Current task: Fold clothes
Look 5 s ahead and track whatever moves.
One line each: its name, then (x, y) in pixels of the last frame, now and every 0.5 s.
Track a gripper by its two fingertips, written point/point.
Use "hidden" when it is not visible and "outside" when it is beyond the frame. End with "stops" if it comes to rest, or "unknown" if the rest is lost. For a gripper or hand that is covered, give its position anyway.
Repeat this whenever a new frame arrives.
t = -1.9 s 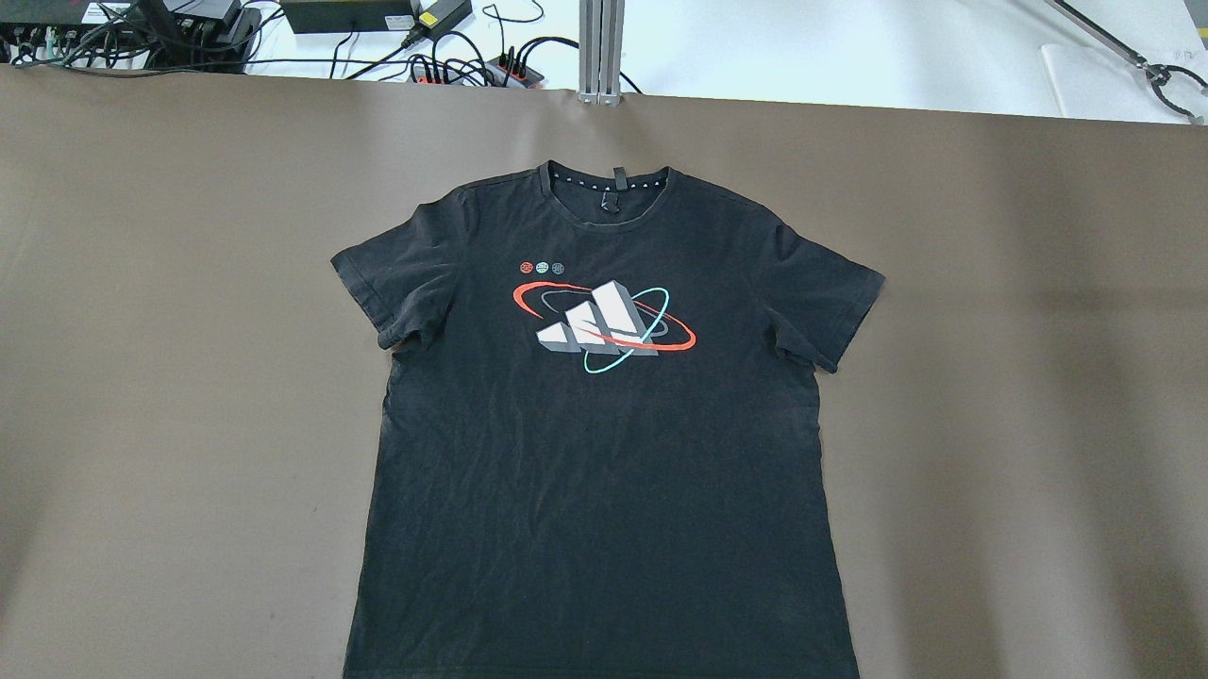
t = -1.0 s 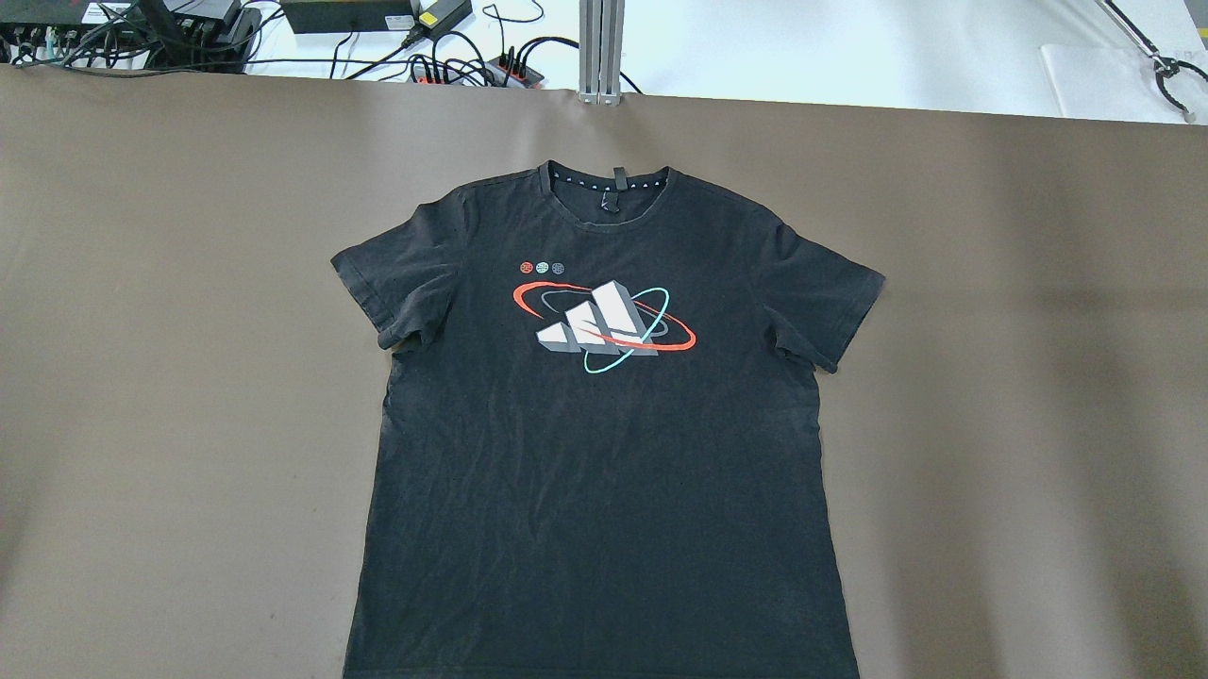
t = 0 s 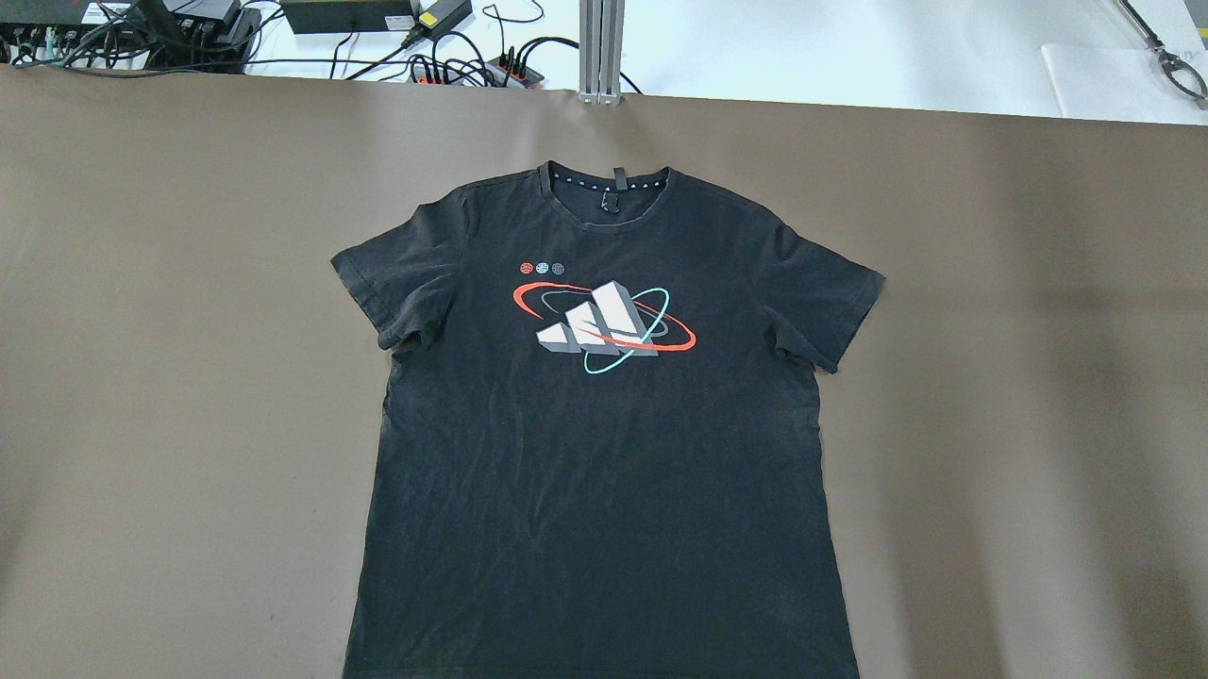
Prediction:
long-handled reacher tool: (1163, 51) (1162, 53) (1141, 55) (1130, 58) stops
robot's right gripper: outside (1204, 273)/outside (974, 248)/(1028, 249) (914, 273)/(962, 272) (881, 278)/(925, 275) (871, 275)/(913, 272) (868, 278)/(899, 275) (859, 275)/(860, 275) (834, 261)/(835, 261) (757, 256)/(757, 256) (718, 250)/(718, 250)

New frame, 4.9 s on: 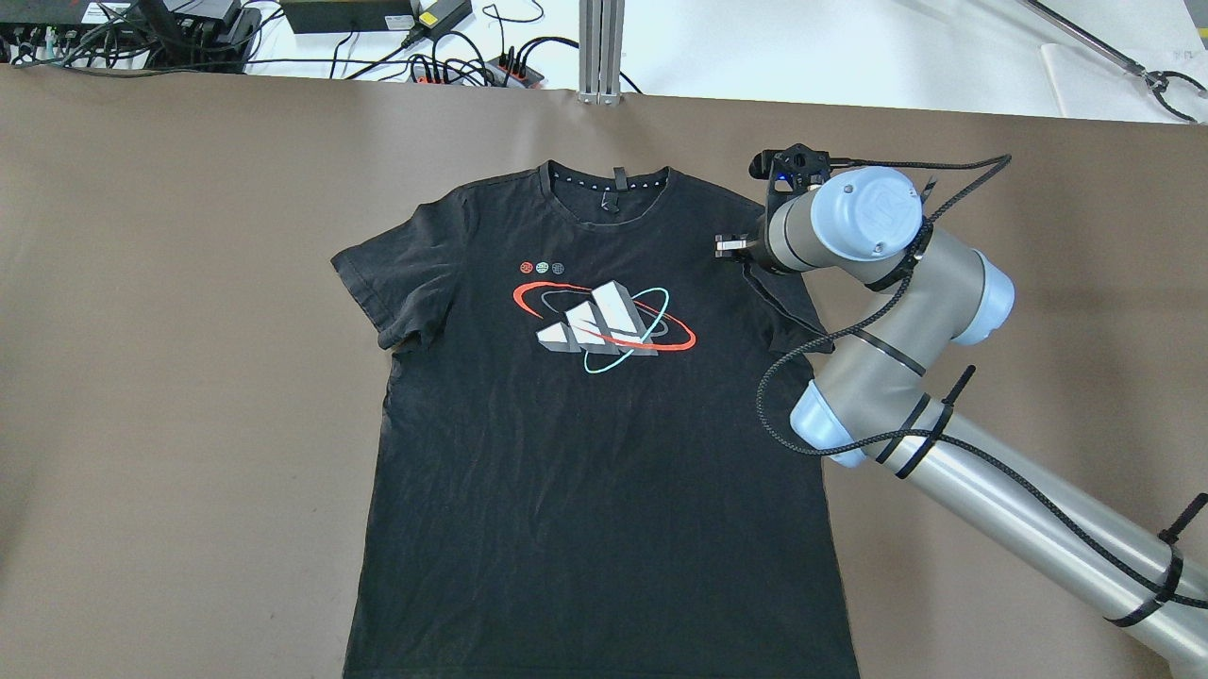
robot's right gripper: (725, 250)/(726, 250) (711, 258)/(711, 258) (719, 285)/(719, 285) (715, 293)/(715, 293) (704, 284)/(704, 284) (706, 283)/(706, 283) (695, 283)/(698, 283) (671, 277)/(729, 282) (697, 295)/(757, 299) (717, 322)/(778, 325) (719, 355)/(779, 358)

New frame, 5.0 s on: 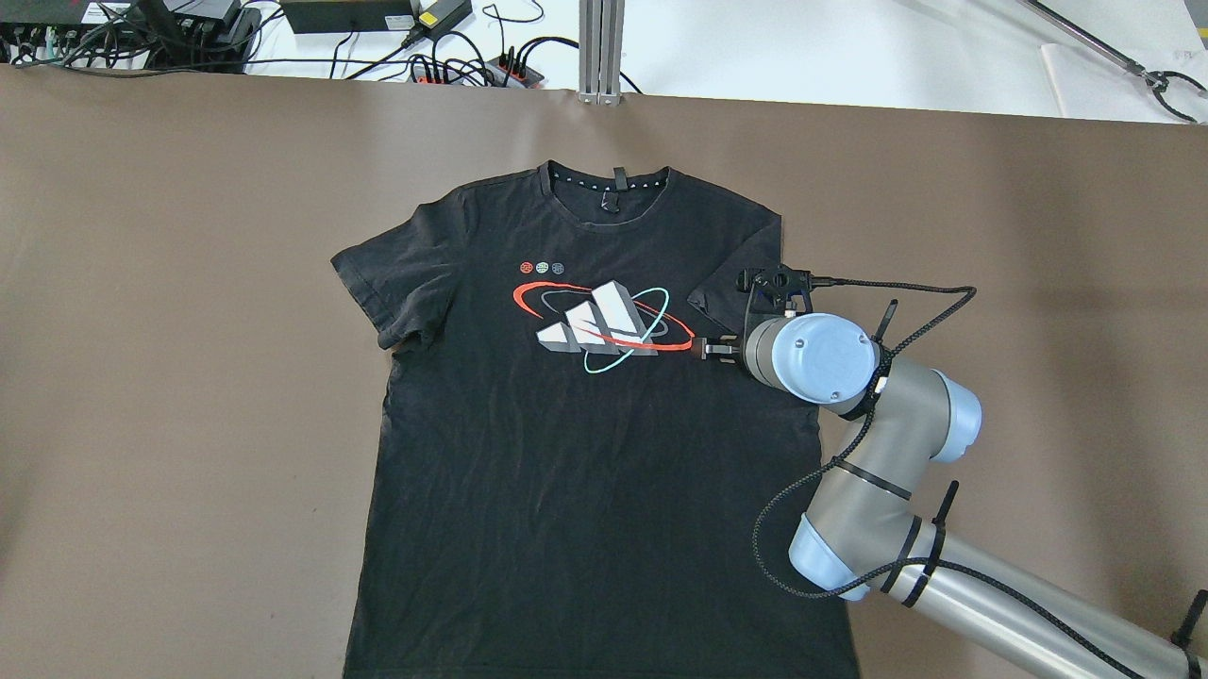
robot's left gripper: outside outside outside outside (137, 206)/(188, 214) (268, 220)/(297, 225) (303, 242)/(323, 245) (316, 259)/(336, 262) (327, 259)/(346, 262) (329, 262)/(346, 264) (341, 259)/(342, 259)
robot's right gripper: (719, 356)/(780, 358) (728, 388)/(790, 393) (728, 413)/(794, 423) (722, 412)/(789, 422) (722, 412)/(790, 422) (726, 410)/(793, 420) (730, 414)/(798, 424) (733, 415)/(800, 425) stops

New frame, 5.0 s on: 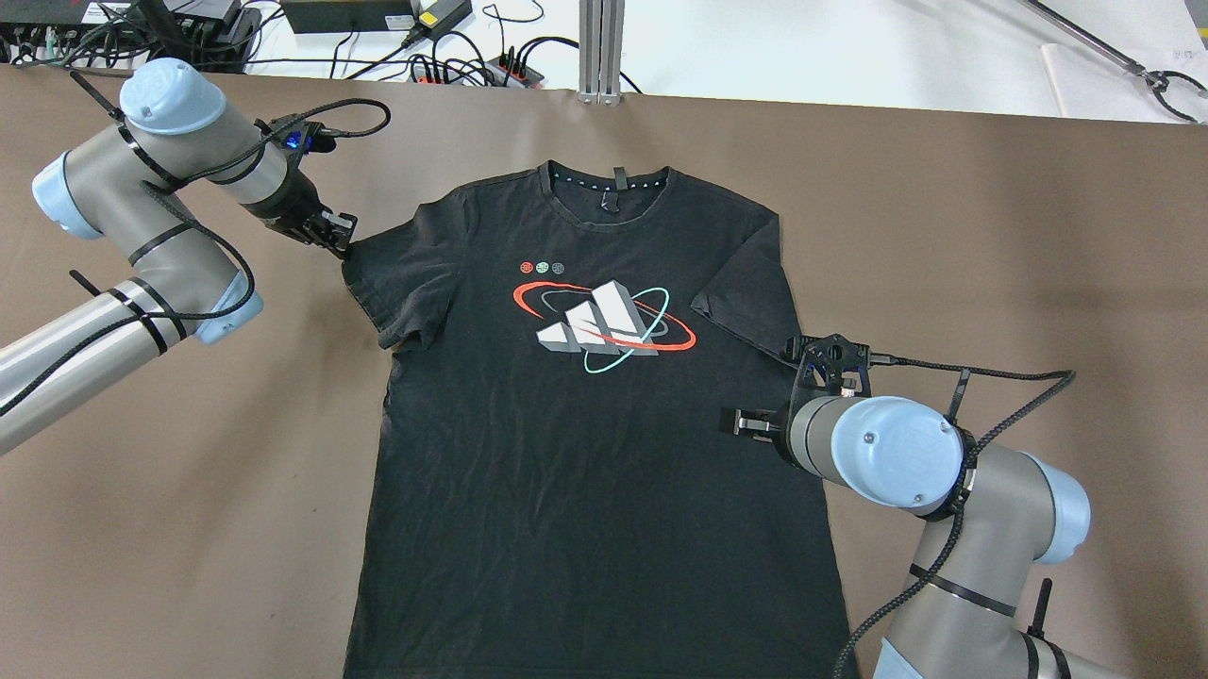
robot's left gripper: (342, 259)/(342, 259) (376, 256)/(376, 256) (437, 247)/(437, 247) (482, 245)/(483, 244) (502, 270)/(502, 270) (511, 274)/(512, 274) (528, 269)/(528, 269) (534, 259)/(534, 259) (536, 242)/(541, 241) (516, 232)/(563, 221) (486, 294)/(545, 275)
robot's right gripper: (739, 418)/(807, 427) (739, 418)/(807, 428) (738, 419)/(806, 428) (737, 419)/(805, 429) (738, 421)/(806, 430) (740, 423)/(808, 432) (741, 424)/(808, 433) (741, 425)/(808, 434) (741, 431)/(808, 439) (740, 431)/(808, 440) (758, 461)/(826, 478)

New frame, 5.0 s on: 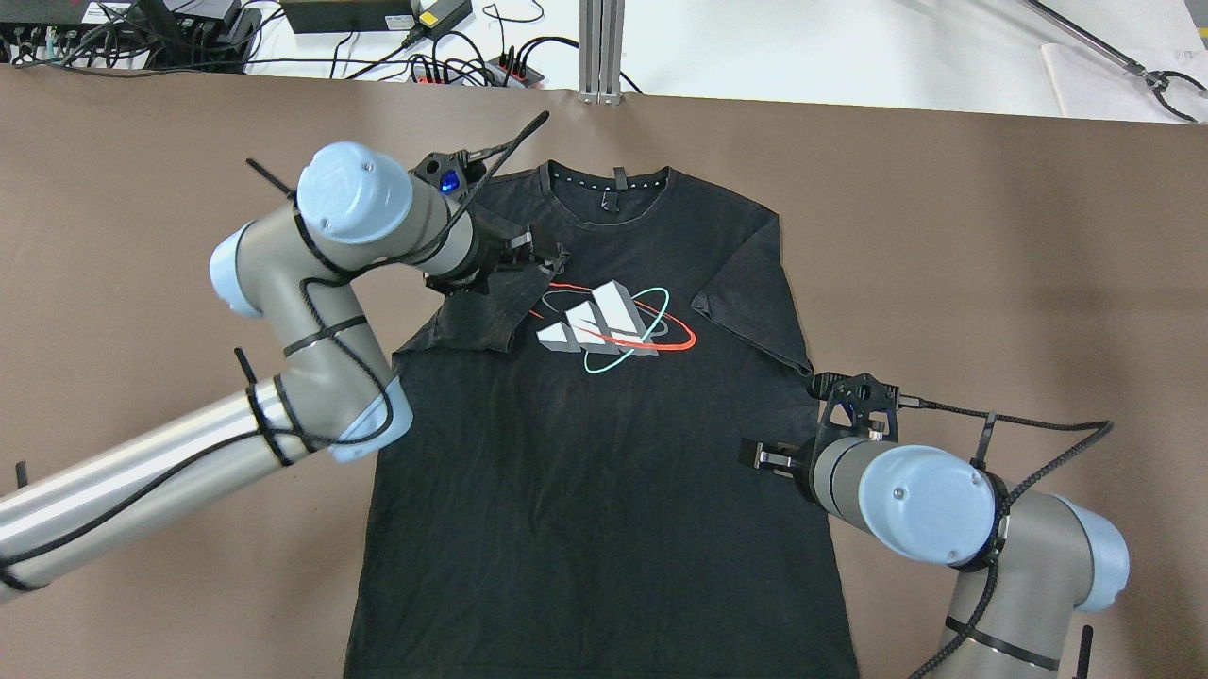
robot's left gripper: (486, 296)/(545, 276) (429, 412)/(495, 389) (423, 428)/(489, 404) (429, 436)/(494, 411) (429, 437)/(494, 413) (413, 453)/(479, 429) (342, 556)/(405, 532) (315, 660)/(360, 642) outside outside outside
robot's right gripper: (758, 462)/(826, 479) (767, 578)/(836, 603) (812, 668)/outside outside outside outside outside stops

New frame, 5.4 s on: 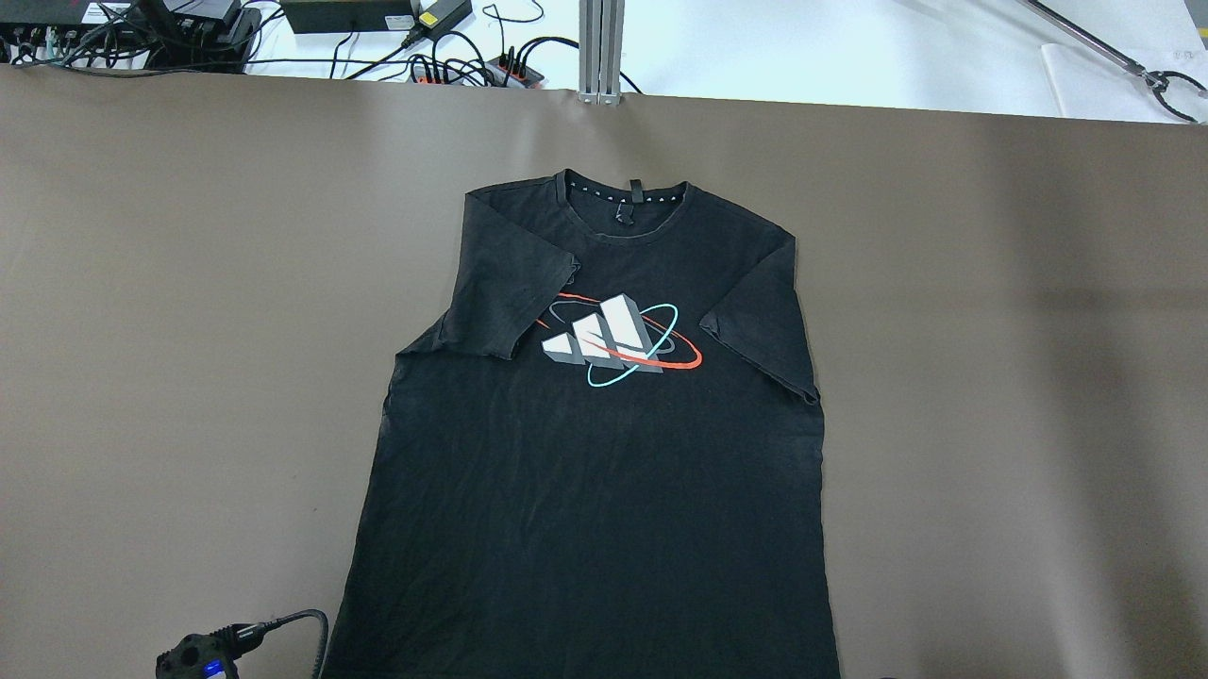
black printed T-shirt: (604, 449) (604, 449) (612, 415) (619, 381) (626, 348) (630, 328) (629, 321) (623, 314) (617, 307) stops
robot's left gripper: outside outside (315, 635)/(316, 634) (336, 474)/(337, 474) (340, 364)/(342, 364) (366, 315)/(367, 314) (372, 270)/(373, 270) (382, 242)/(383, 241) (403, 205)/(404, 204) (410, 191)/(411, 191) (400, 195)/(415, 189)
robot's right gripper: outside outside (819, 643)/(820, 643) (835, 492)/(836, 492) (917, 372)/(918, 373) (902, 281)/(904, 281) (861, 220)/(862, 220) (830, 201)/(831, 201) (832, 205)/(833, 205) (836, 209)/(837, 209) (824, 201)/(827, 202)

